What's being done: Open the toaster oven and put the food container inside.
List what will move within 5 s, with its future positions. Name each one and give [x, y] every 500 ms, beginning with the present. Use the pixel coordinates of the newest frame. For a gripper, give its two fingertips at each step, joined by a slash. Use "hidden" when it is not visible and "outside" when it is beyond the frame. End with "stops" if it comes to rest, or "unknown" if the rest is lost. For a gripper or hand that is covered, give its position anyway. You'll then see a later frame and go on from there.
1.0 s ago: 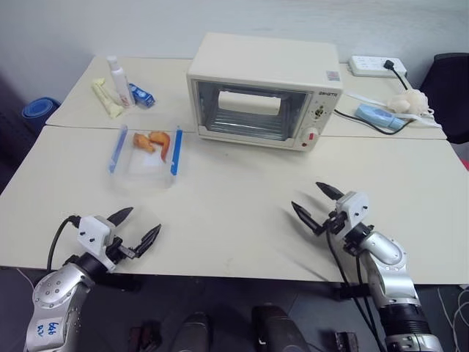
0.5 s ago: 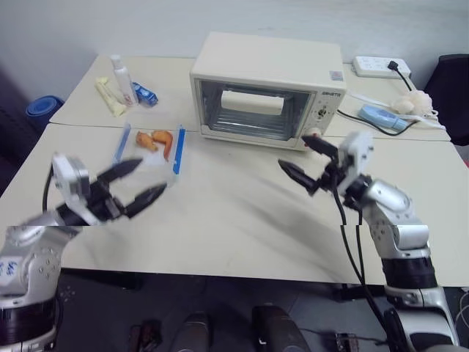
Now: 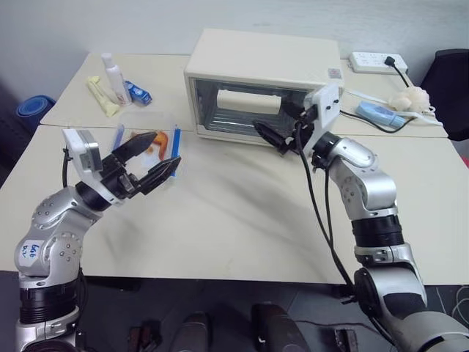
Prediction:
glass toaster oven door with white handle: [249, 114] [244, 131] [243, 139] [244, 152] [239, 166] [238, 168] [245, 169] stops
clear food container with blue clips and chicken pieces: [147, 151] [147, 151] [147, 151] [147, 151] [147, 151] [147, 151] [154, 150] [154, 150] [154, 150] [154, 156] [134, 147]
left gripper: [157, 133]/[181, 157] [149, 130]/[171, 148] [171, 110]/[173, 113] [199, 131]/[201, 134] [207, 162]/[210, 167] [189, 143]/[196, 155] [57, 221]/[90, 224] [121, 172]/[126, 175] [147, 156]/[154, 163] [130, 167]/[133, 169] [100, 147]/[103, 150]
right gripper: [281, 103]/[253, 122] [268, 144]/[248, 172] [267, 156]/[251, 188] [286, 177]/[270, 208] [326, 193]/[303, 221] [325, 173]/[300, 202] [288, 174]/[273, 213] [279, 177]/[267, 218] [279, 181]/[266, 221] [281, 180]/[265, 219] [284, 183]/[268, 221]

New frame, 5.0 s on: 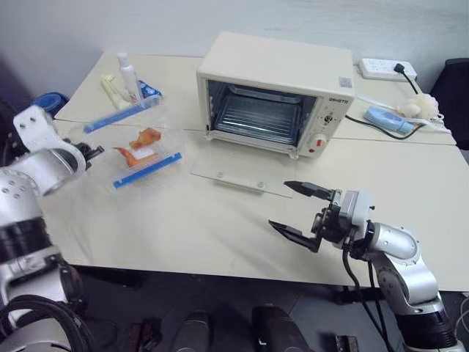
glass toaster oven door with white handle: [245, 169] [243, 169] [244, 169] [242, 169] [250, 169] [247, 169] [239, 167] [237, 167] [237, 167] [240, 146] [243, 124]
clear food container with blue clips and chicken pieces: [134, 147] [218, 158] [246, 146] [247, 146] [254, 148] [255, 136] [250, 116] [245, 107] [248, 111] [248, 108] [247, 106]
left gripper: [100, 147]/[103, 150] [178, 138]/[180, 146] [210, 128]/[214, 135] [218, 107]/[219, 115] [188, 151]/[190, 155] [204, 153]/[207, 156] [216, 132]/[219, 135] [215, 118]/[218, 121] [175, 164]/[177, 167] [166, 158]/[172, 169] [156, 152]/[167, 170]
right gripper: [284, 183]/[268, 221] [312, 188]/[292, 223] [318, 192]/[294, 224] [322, 189]/[296, 219] [286, 189]/[277, 200] [266, 171]/[264, 174] [262, 150]/[260, 153] [270, 125]/[267, 128] [287, 180]/[284, 183] [287, 158]/[284, 160] [287, 136]/[284, 138]

